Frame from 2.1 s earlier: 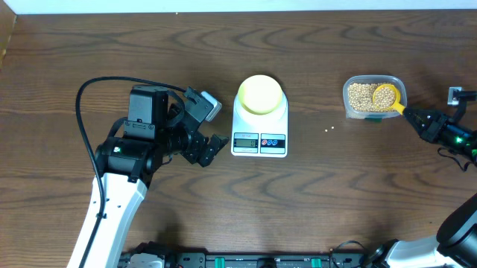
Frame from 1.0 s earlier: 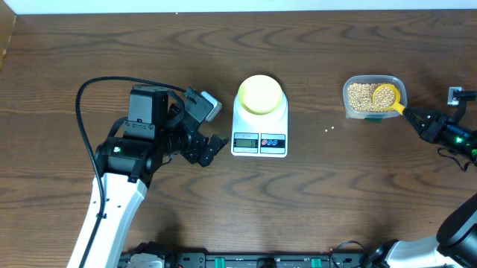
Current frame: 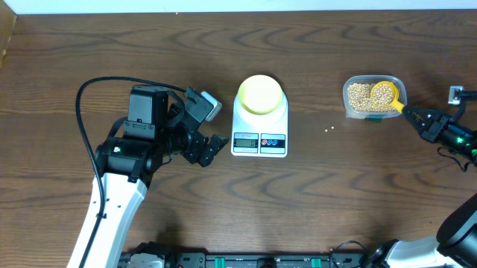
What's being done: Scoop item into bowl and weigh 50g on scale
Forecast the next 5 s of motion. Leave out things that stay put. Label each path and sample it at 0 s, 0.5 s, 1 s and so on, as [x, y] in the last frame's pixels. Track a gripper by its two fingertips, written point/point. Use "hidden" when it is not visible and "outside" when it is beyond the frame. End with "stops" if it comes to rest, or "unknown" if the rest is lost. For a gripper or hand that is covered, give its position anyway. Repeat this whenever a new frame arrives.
yellow measuring scoop: [388, 97] [387, 96] [387, 95] [387, 95] [376, 93] [366, 92] [352, 92] [329, 91] [309, 88] [291, 89] [281, 89]
robot's right gripper: [405, 109]/[405, 109] [405, 108]/[405, 108] [405, 108]/[405, 108] [406, 108]/[406, 108] [410, 107]/[410, 107] [398, 104]/[398, 104] [372, 103]/[372, 103] [350, 98]/[350, 98] [328, 95]/[328, 95] [309, 94]/[309, 94] [297, 94]/[297, 94]

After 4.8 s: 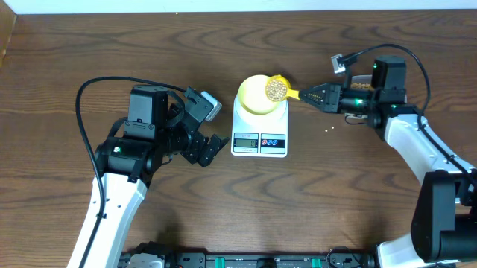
robot's right gripper: [300, 94]/[300, 94] [296, 94]/[296, 94] [296, 94]/[296, 94] [296, 94]/[296, 94] [297, 93]/[297, 93] [297, 93]/[297, 93] [298, 93]/[298, 93] [298, 93]/[298, 93] [291, 96]/[291, 96] stops

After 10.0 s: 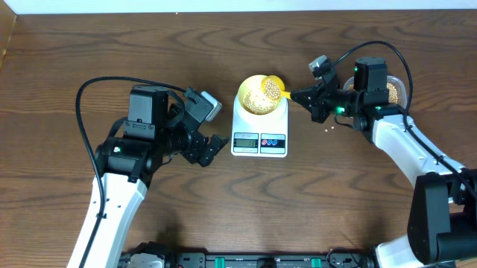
yellow measuring scoop: [277, 89] [277, 89] [278, 89] [278, 88] [277, 88] [276, 87] [274, 85] [271, 83] [267, 76] [285, 52] [327, 43]
robot's right gripper: [292, 95]/[292, 95] [293, 95]/[293, 95] [293, 95]/[293, 95] [294, 94]/[294, 94] [294, 92]/[294, 92] [293, 92]/[293, 92] [289, 95]/[289, 95] [288, 95]/[288, 95] [286, 86]/[286, 86] [300, 58]/[300, 58] [343, 54]/[343, 54]

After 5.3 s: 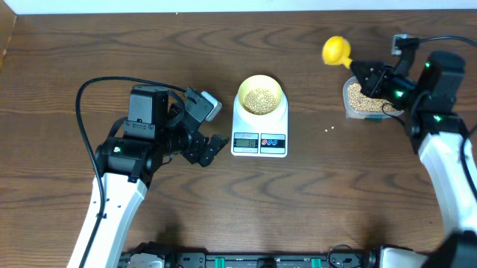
yellow measuring scoop: [339, 54] [385, 58] [396, 78] [376, 92] [370, 96] [366, 99] [369, 97] [373, 95] [381, 94] [392, 93] [401, 93]
robot's right gripper: [354, 64]/[354, 64] [394, 79]/[394, 79] [394, 89]/[394, 89] [378, 98]/[378, 98] [374, 112]/[374, 112] [365, 114]/[365, 114] [362, 116]/[362, 116] [372, 110]/[372, 110] [375, 108]/[375, 108] [384, 109]/[384, 109] [401, 108]/[401, 108]

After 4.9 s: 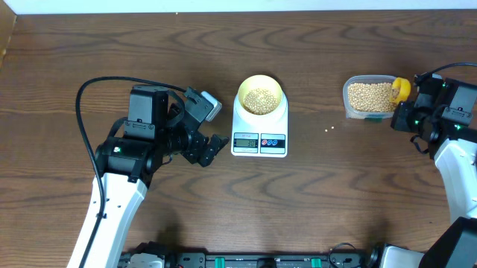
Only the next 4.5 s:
yellow measuring scoop: [401, 92] [400, 95] [399, 97] [398, 97] [391, 95] [381, 94] [377, 93] [372, 91] stops
robot's right gripper: [400, 108]/[400, 108] [401, 111]/[401, 111] [400, 113]/[400, 113] [397, 116]/[397, 116] [388, 111]/[388, 111] [379, 112]/[379, 112] [375, 112]/[375, 112] [368, 109]/[368, 109] [364, 107]/[364, 107] [360, 107]/[360, 107]

